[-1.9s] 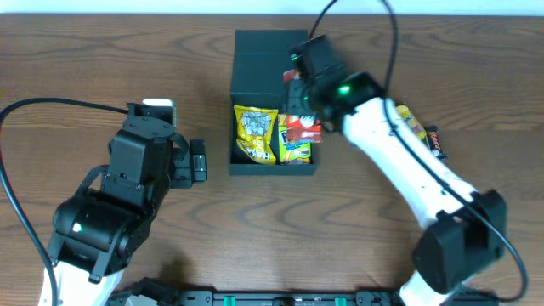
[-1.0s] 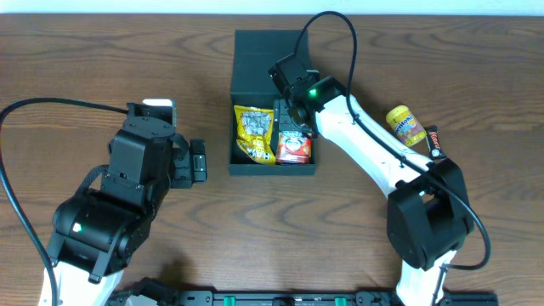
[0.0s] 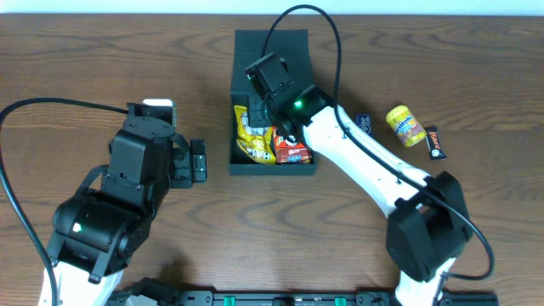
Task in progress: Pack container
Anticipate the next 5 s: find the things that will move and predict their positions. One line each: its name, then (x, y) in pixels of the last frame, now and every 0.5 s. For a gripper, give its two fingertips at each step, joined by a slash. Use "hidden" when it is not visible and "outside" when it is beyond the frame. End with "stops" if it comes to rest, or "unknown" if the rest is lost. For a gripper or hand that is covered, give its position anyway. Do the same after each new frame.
right gripper: (256, 122)/(293, 120) (257, 130)/(284, 128) (263, 134)/(286, 131) (259, 137)/(278, 134) (253, 140)/(266, 138) (248, 143)/(257, 141) (250, 142)/(260, 140) (275, 114)/(294, 110) (361, 100)/(389, 93) (425, 95)/(458, 85) (407, 116)/(433, 103)

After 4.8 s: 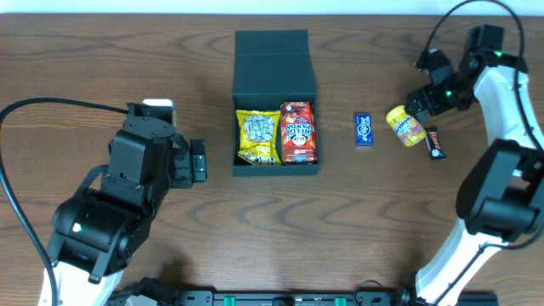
yellow Mentos bottle: (405, 126) (405, 126) (405, 126) (404, 121) (402, 114) (379, 99) (324, 82) (269, 100) (268, 112) (266, 114) (263, 112)
right gripper: (411, 113)/(437, 100) (403, 119)/(428, 106) (395, 126)/(419, 112) (390, 123)/(415, 110) (388, 114)/(413, 101) (365, 98)/(390, 85) (310, 84)/(333, 67) (267, 111)/(273, 88) (267, 122)/(272, 99) (265, 126)/(269, 101) (262, 135)/(268, 95)

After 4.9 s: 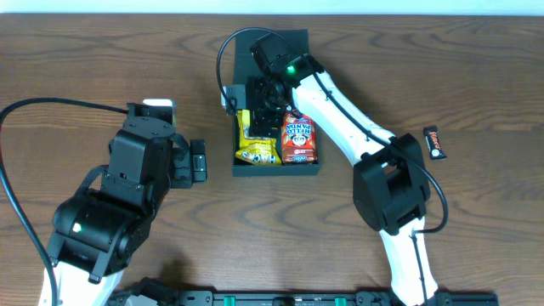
blue Eclipse mint pack: hidden hidden (363, 129) (363, 129) (363, 129) (363, 129) (363, 129) (358, 120) (327, 105) (276, 133) (276, 145)
right gripper: (262, 135)/(267, 96) (264, 132)/(272, 91) (267, 131)/(276, 88) (319, 106)/(320, 69) (341, 95)/(377, 85) (349, 110)/(381, 107) (355, 124)/(376, 123) (350, 115)/(368, 115) (318, 101)/(337, 100) (266, 131)/(285, 128) (266, 140)/(287, 137)

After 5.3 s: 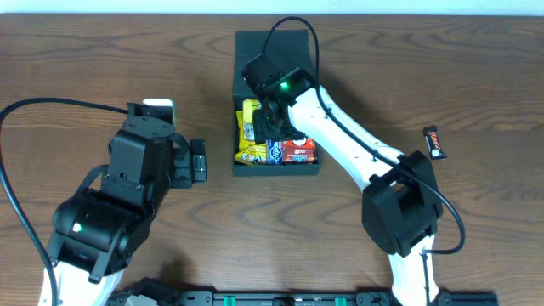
right gripper: (264, 139)/(288, 136) (288, 114)/(315, 111) (392, 86)/(422, 86) (431, 104)/(458, 104) (427, 132)/(450, 131) (426, 145)/(445, 144) (427, 146)/(443, 144) (427, 146)/(442, 144) (402, 108)/(417, 107) (304, 102)/(319, 102) (251, 142)/(265, 139)

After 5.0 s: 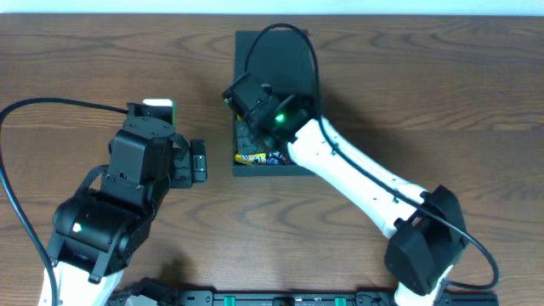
dark green box with hinged lid: (275, 104) (275, 104) (275, 104) (275, 104) (275, 104) (275, 104) (275, 104) (275, 103) (275, 97) (274, 91) (274, 89)
left gripper: (199, 144)/(153, 144) (199, 144)/(153, 144) (200, 142)/(154, 142) (203, 133)/(159, 133) (207, 124)/(163, 124) (216, 100)/(183, 99) (206, 80)/(189, 81) (190, 70)/(184, 75) (204, 65)/(200, 70) (218, 60)/(216, 65) (228, 57)/(228, 61)
right gripper: (247, 144)/(261, 141) (248, 151)/(263, 149) (261, 143)/(278, 141) (297, 115)/(317, 114) (332, 86)/(355, 86) (365, 73)/(380, 73) (361, 74)/(367, 76) (338, 75)/(341, 80) (330, 66)/(332, 70) (322, 56)/(323, 61) (317, 52)/(317, 57)

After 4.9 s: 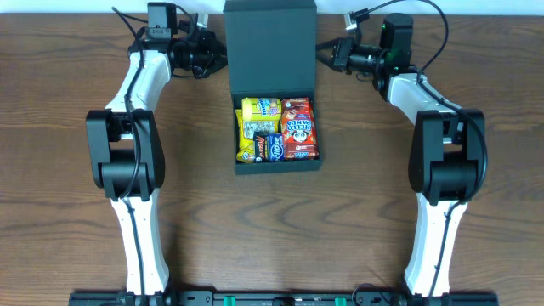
dark green box with hinged lid: (274, 87) (275, 98) (276, 132) stops
left gripper: (230, 56)/(229, 60) (224, 59)/(224, 64) (221, 63)/(220, 66) (194, 61)/(193, 65) (178, 104)/(177, 109) (181, 172)/(179, 177) (194, 229)/(192, 233) (201, 234)/(186, 235) (204, 230)/(171, 228) (190, 187)/(140, 185) (188, 187)/(141, 187)
right gripper: (316, 48)/(316, 54) (319, 65)/(319, 71) (306, 65)/(307, 68) (326, 43)/(326, 47) (315, 51)/(316, 55) (334, 130)/(337, 129) (356, 208)/(360, 204) (354, 225)/(372, 221) (344, 227)/(381, 223) stops

